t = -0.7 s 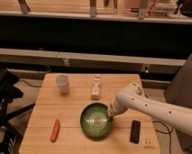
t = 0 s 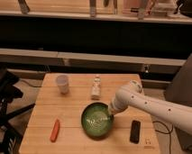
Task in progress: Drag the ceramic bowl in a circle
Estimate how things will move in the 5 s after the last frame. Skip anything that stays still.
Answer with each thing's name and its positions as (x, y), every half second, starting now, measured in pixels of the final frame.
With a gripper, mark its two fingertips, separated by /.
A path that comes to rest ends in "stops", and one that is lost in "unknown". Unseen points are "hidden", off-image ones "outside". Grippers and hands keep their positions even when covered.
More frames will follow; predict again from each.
green ceramic bowl: (97, 120) (101, 119) (105, 118) (106, 117) (105, 117) (108, 114) (110, 113) (112, 111) (114, 110) (116, 110) (116, 109)
robot's right gripper: (113, 114)/(111, 114) (119, 113)/(113, 115) (120, 112)/(115, 113) (120, 111)/(119, 111) (119, 110)/(117, 111) (124, 107)/(119, 109) (123, 107)/(122, 107) (126, 105)/(125, 106) (126, 105)/(125, 105) (127, 105)/(126, 105) (131, 105)/(130, 105)

